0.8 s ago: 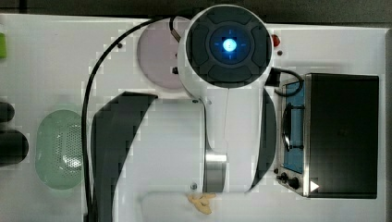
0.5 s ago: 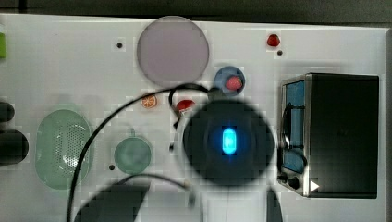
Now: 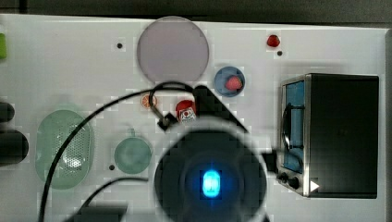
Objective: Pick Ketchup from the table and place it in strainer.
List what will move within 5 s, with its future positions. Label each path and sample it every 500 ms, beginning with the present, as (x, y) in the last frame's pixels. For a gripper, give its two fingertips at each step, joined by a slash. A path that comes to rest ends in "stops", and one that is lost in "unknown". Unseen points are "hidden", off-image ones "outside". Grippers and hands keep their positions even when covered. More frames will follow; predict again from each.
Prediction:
red ketchup bottle: (188, 123) hidden (188, 123) hidden hidden (191, 123) hidden (183, 99) (148, 110) (95, 125) (65, 135)
gripper: (208, 164)/(177, 130) (213, 133)/(182, 118) (211, 123)/(181, 123) (207, 113)/(179, 116) (203, 130)/(179, 134) (200, 130)/(183, 132) (201, 132)/(183, 135) (207, 117)/(183, 118) (151, 117)/(124, 117) (94, 146)/(69, 147) (64, 150)/(41, 150)

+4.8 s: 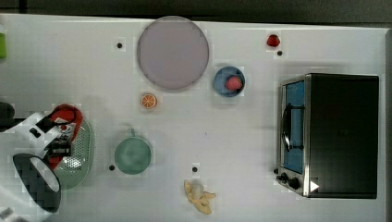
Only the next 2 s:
red ketchup bottle: (62, 135) (68, 135) (71, 137) (70, 138) hidden
gripper: (67, 149)/(42, 150) (67, 143)/(44, 141) (79, 150)/(49, 146) (89, 139)/(57, 133) (155, 120)/(123, 99)

